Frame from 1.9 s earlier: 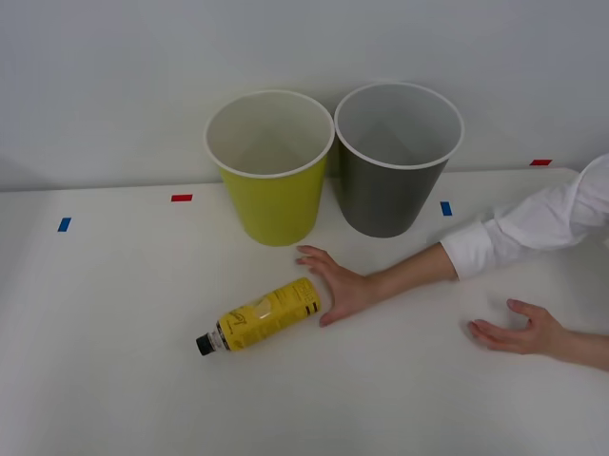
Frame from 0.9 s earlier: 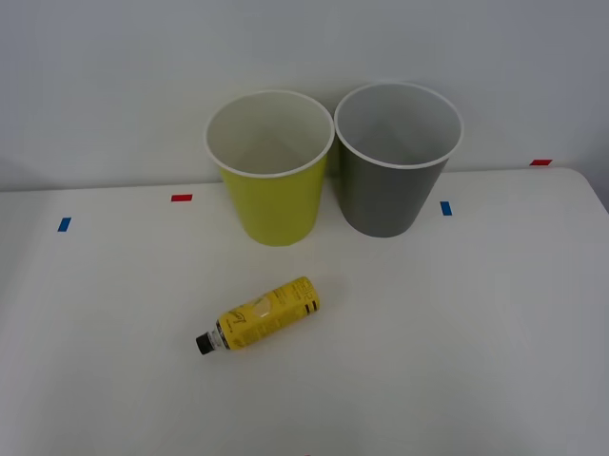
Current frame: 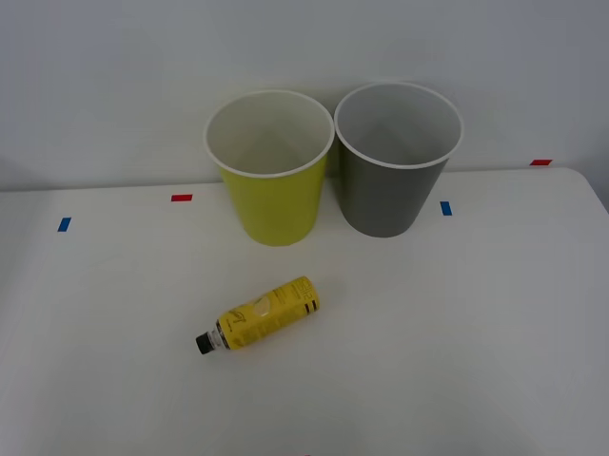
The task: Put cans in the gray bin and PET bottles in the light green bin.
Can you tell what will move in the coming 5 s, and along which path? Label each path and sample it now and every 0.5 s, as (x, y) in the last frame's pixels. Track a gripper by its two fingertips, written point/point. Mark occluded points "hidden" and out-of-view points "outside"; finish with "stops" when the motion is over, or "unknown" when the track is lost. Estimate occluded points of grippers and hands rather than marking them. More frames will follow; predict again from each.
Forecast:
robot's left gripper: outside outside outside outside outside outside outside (127, 436)/(53, 413) (147, 431)/(78, 401) (163, 395)/(100, 362) (194, 357)/(136, 322)

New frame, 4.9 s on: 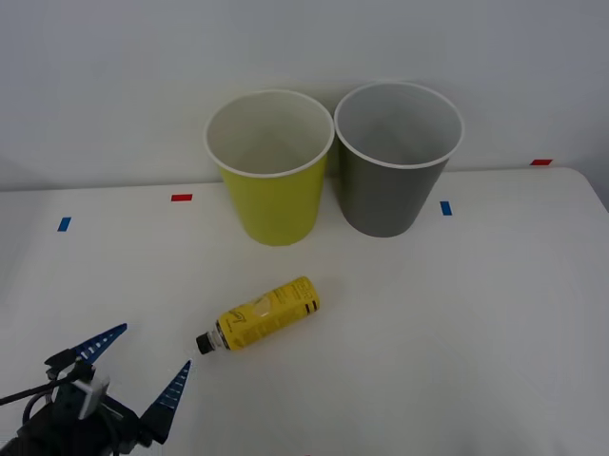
robot's left gripper: (183, 367)/(124, 333) (206, 344)/(149, 308) (209, 326)/(157, 292) (219, 320)/(171, 281) (223, 333)/(186, 285) (230, 344)/(202, 293) (252, 336)/(228, 285) (269, 339)/(244, 288) (288, 326)/(266, 277) (295, 321)/(277, 274) (300, 327)/(282, 279)

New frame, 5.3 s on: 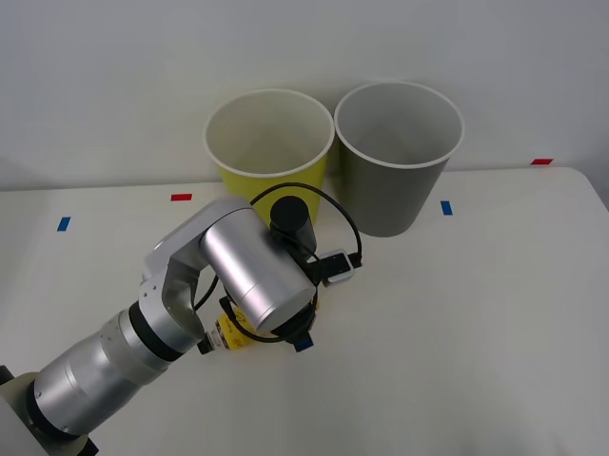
yellow-labeled PET bottle with black cap: (262, 314) (262, 314) (262, 314) (265, 315) (280, 298) (290, 272) (288, 220) (251, 150) (178, 74) (149, 23) (185, 1)
robot's left gripper: (303, 330)/(285, 283) (299, 335)/(279, 290) (294, 330)/(276, 294) (288, 317)/(284, 309) (304, 294)/(300, 287) (317, 265)/(312, 257) (316, 215)/(310, 206) (283, 141)/(274, 131) (212, 50)/(201, 41) outside outside

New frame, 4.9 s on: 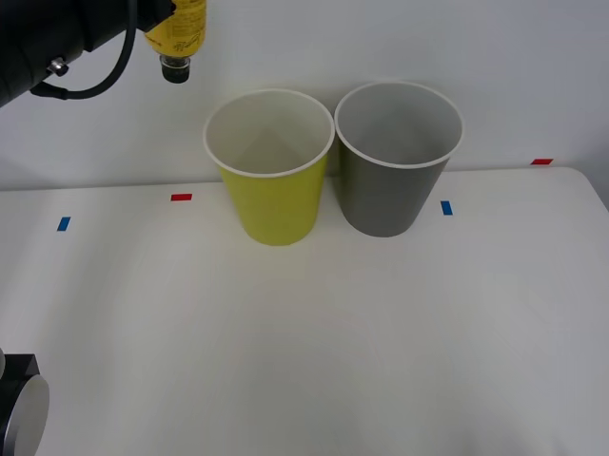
yellow-labeled PET bottle with black cap: (177, 0) (234, 11) (276, 28) (279, 35) (273, 47) (280, 142) (280, 163) (281, 174) stops
robot's left gripper: outside outside outside outside outside outside (259, 40)/(186, 16) (191, 106)/(118, 87) (148, 176)/(76, 162) (132, 241)/(61, 230) (116, 321)/(40, 310)

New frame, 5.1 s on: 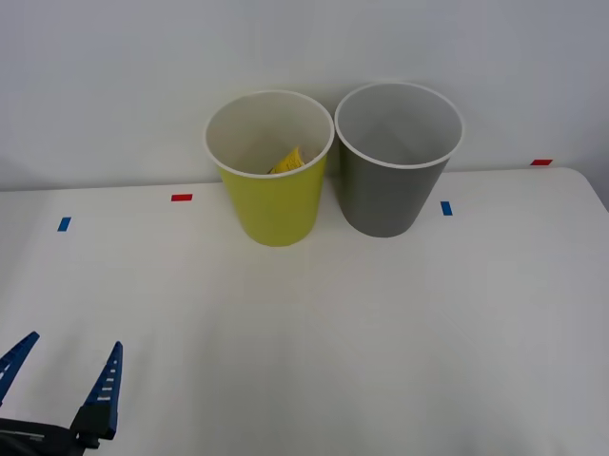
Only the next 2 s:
robot's left gripper: (114, 348)/(37, 338) (91, 409)/(7, 405) (88, 426)/(2, 421) stops

